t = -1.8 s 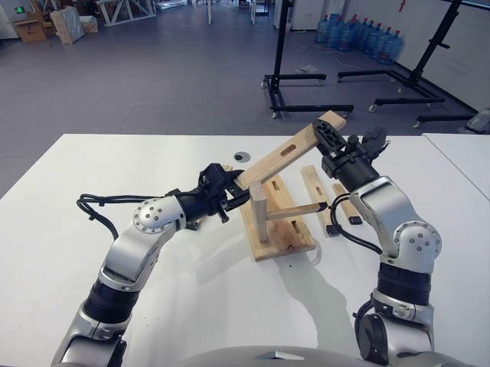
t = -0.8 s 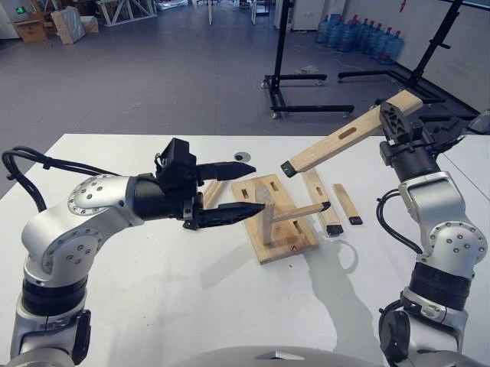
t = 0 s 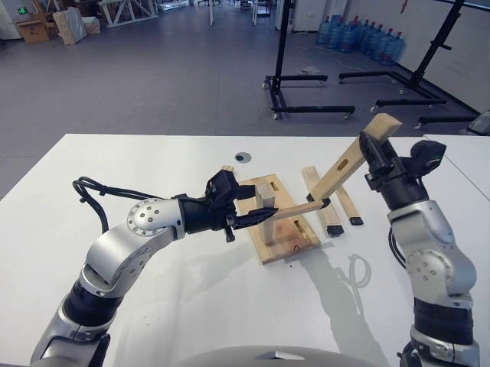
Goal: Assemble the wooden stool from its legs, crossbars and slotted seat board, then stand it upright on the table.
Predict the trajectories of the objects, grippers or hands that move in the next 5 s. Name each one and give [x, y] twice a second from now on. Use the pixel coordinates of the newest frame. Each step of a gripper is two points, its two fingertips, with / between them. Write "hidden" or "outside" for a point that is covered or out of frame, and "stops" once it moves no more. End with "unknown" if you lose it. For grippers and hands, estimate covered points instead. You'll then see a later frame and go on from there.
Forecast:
slotted wooden seat board: [276, 218] [273, 210] [271, 209] [269, 208] [267, 207] [264, 205] [263, 205] [263, 204] [262, 204] [258, 201] [252, 205]
wooden stool leg: [266, 214] [263, 204] [261, 203] [260, 203] [259, 201] [256, 199] [255, 198] [256, 197] [255, 197] [249, 194] [239, 179]
short wooden crossbar: [299, 209] [294, 200] [293, 194] [291, 191] [289, 191] [285, 188] [284, 187] [285, 186] [282, 188] [277, 187] [270, 175]
wooden stool leg: [354, 159] [330, 179] [327, 175] [324, 174] [319, 175] [313, 173] [311, 171] [312, 170] [310, 173] [306, 173] [299, 162]
wooden stool leg: [209, 197] [209, 197] [208, 198] [207, 198] [206, 198] [205, 199] [204, 199] [204, 199] [204, 199] [203, 199] [199, 199]
left gripper: [264, 190]/[279, 209] [262, 182]/[276, 200] [260, 181]/[275, 199] [260, 181]/[275, 198] [258, 180]/[273, 197] [256, 178]/[270, 194] [255, 177]/[269, 193] [255, 177]/[270, 193] [255, 177]/[269, 192] [247, 173]/[262, 188] [236, 149]/[253, 161]
right gripper: [361, 132]/[377, 134] [327, 157]/[346, 157] [324, 154]/[345, 154] [323, 152]/[344, 153] [322, 153]/[340, 153] [314, 153]/[333, 152] [312, 151]/[330, 150] [313, 151]/[331, 149] [311, 156]/[329, 153] [306, 158]/[325, 156] [318, 136]/[333, 136]

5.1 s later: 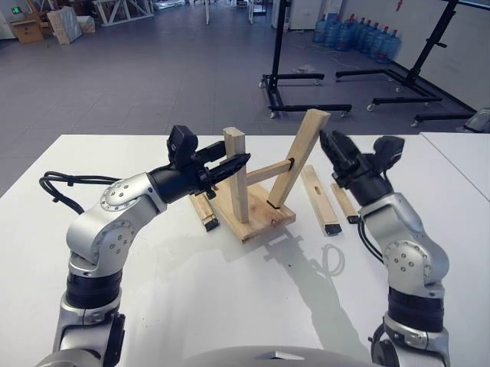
slotted wooden seat board: [251, 206] [254, 210] [255, 214] [257, 214] [259, 211] [259, 208] [255, 208] [247, 218] [246, 230] [238, 236] [252, 239]
wooden stool leg: [237, 175] [246, 196] [253, 211] [248, 208] [241, 202] [236, 197] [223, 189] [207, 185] [199, 178] [211, 167] [228, 167]
short wooden crossbar: [268, 172] [276, 190] [281, 202] [277, 202] [274, 202] [271, 201] [258, 199] [234, 201] [207, 193] [199, 190] [216, 191]
wooden stool leg: [298, 159] [306, 175] [311, 185] [310, 185] [310, 187] [308, 190] [295, 198] [261, 209] [214, 213] [181, 210] [197, 210]
wooden stool leg: [198, 199] [198, 199] [198, 199] [198, 199] [198, 199] [198, 199] [196, 198] [193, 193] [190, 181] [188, 172] [188, 172]
left gripper: [234, 143]/[251, 154] [241, 134]/[261, 156] [257, 152]/[275, 182] [266, 175]/[281, 205] [258, 144]/[276, 174] [238, 115]/[260, 140] [179, 93]/[205, 104] [146, 92]/[173, 99] [169, 111]/[191, 127] [217, 109]/[236, 127] [179, 93]/[202, 110]
right gripper: [321, 130]/[335, 131] [331, 106]/[345, 107] [324, 95]/[339, 94] [308, 100]/[324, 97] [314, 102]/[330, 101] [317, 98]/[333, 99] [299, 124]/[314, 122] [271, 182]/[284, 174] [262, 191]/[275, 182] [250, 210]/[261, 200] [275, 210]/[286, 201]

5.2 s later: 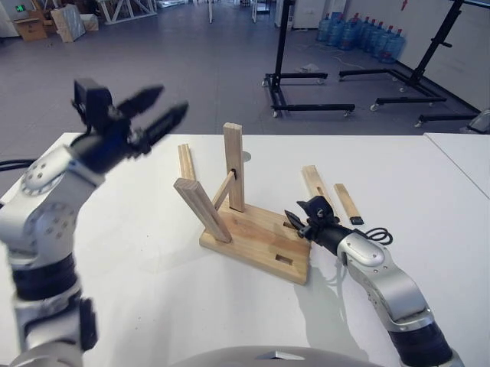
slotted wooden seat board: [257, 240] [250, 241] [261, 236] [270, 232] stops
wooden stool leg: [235, 167] [240, 164] [264, 161] [283, 158] stops
short wooden crossbar: [223, 191] [220, 184] [240, 175] [256, 168] stops
wooden stool leg: [203, 210] [198, 196] [214, 182] [227, 171] stops
wooden stool leg: [188, 172] [188, 172] [188, 172] [188, 172] [188, 172] [188, 172] [190, 171] [194, 170] [172, 165] [143, 167] [157, 177]
left gripper: [164, 87]/[188, 103] [191, 154]/[209, 179] [207, 137]/[227, 152] [205, 120]/[228, 127] [154, 124]/[180, 125] [181, 175]/[206, 176] [183, 185]/[200, 186] [186, 186]/[194, 188] [164, 176]/[170, 179] [150, 179]/[156, 190] [171, 183]/[179, 201]
right gripper: [285, 210]/[296, 202] [281, 239]/[291, 227] [275, 229]/[285, 217] [276, 215]/[288, 205] [301, 192]/[317, 186] [306, 192]/[324, 189] [306, 197]/[324, 193] [306, 198]/[323, 194] [312, 203]/[329, 199] [317, 209]/[334, 205] [315, 209]/[332, 205]

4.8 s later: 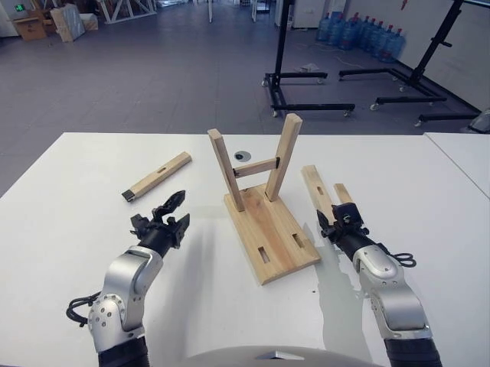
wooden stool leg: [157, 177] [157, 177] [157, 177] [159, 177] [186, 183] [204, 217] [205, 215] [206, 214] [205, 214] [171, 215] [172, 222]
left gripper: [185, 190]/[189, 213] [149, 171]/[164, 183] [127, 184]/[141, 195] [131, 192]/[139, 200] [161, 201]/[168, 206] [180, 234]/[188, 241] [181, 206]/[200, 217] [184, 217]/[207, 225] [184, 227]/[196, 233] [142, 228]/[149, 232] [179, 215]/[199, 231]
right gripper: [317, 209]/[334, 205] [312, 208]/[329, 204] [307, 205]/[322, 200] [301, 207]/[316, 201] [304, 213]/[319, 207] [311, 224]/[328, 220] [310, 223]/[327, 219] [309, 220]/[326, 216] [310, 220]/[326, 217] [310, 224]/[327, 221] [315, 225]/[332, 222]

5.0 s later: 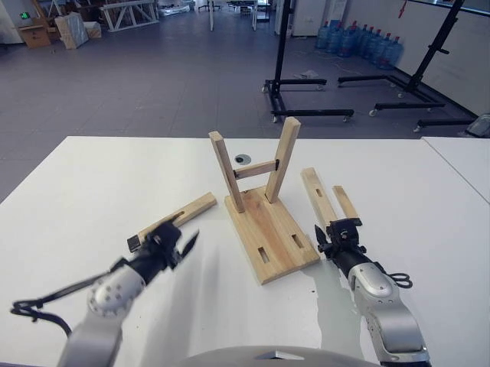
wooden stool leg: [172, 222] [170, 223] [185, 234] stops
short wooden crossbar: [348, 204] [348, 204] [348, 204] [345, 200] [347, 200] [353, 205] [366, 216] [370, 219] [365, 209] [341, 175] [310, 132]
left gripper: [179, 215]/[199, 231] [120, 212]/[132, 222] [154, 226]/[170, 241] [154, 180]/[175, 189] [160, 187]/[180, 196] [164, 195]/[183, 203] [164, 202]/[183, 210] [163, 205]/[183, 213] [148, 189]/[170, 193] [144, 155]/[166, 154] [188, 124]/[203, 121]
right gripper: [315, 225]/[332, 222] [313, 222]/[330, 219] [343, 205]/[360, 203] [347, 207]/[361, 205] [344, 207]/[357, 205] [345, 210]/[358, 211] [357, 221]/[371, 224] [363, 229]/[378, 231] [361, 223]/[375, 224] [340, 195]/[356, 193] [314, 164]/[332, 157]

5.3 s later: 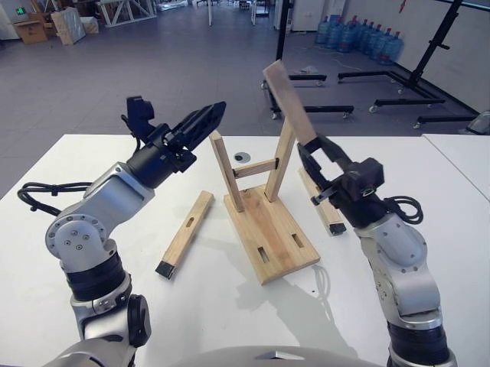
short wooden crossbar: [292, 106] [269, 114] [247, 123] [214, 143] [172, 192] [175, 201] [177, 203] [178, 205] [179, 207] [179, 208] [175, 207]
left gripper: [214, 106]/[226, 102] [213, 102]/[224, 98] [211, 98]/[223, 95] [196, 111]/[208, 109] [159, 168]/[167, 167] [165, 180]/[173, 179] [167, 171]/[176, 171] [164, 149]/[176, 151] [162, 127]/[177, 130] [163, 120]/[180, 125] [170, 139]/[185, 144]
right gripper: [299, 144]/[318, 135] [284, 157]/[302, 146] [269, 170]/[286, 157] [270, 178]/[288, 164] [306, 173]/[326, 164] [298, 176]/[318, 168] [296, 177]/[315, 168] [294, 177]/[313, 168] [292, 177]/[311, 168] [290, 178]/[310, 169] [289, 179]/[308, 171]

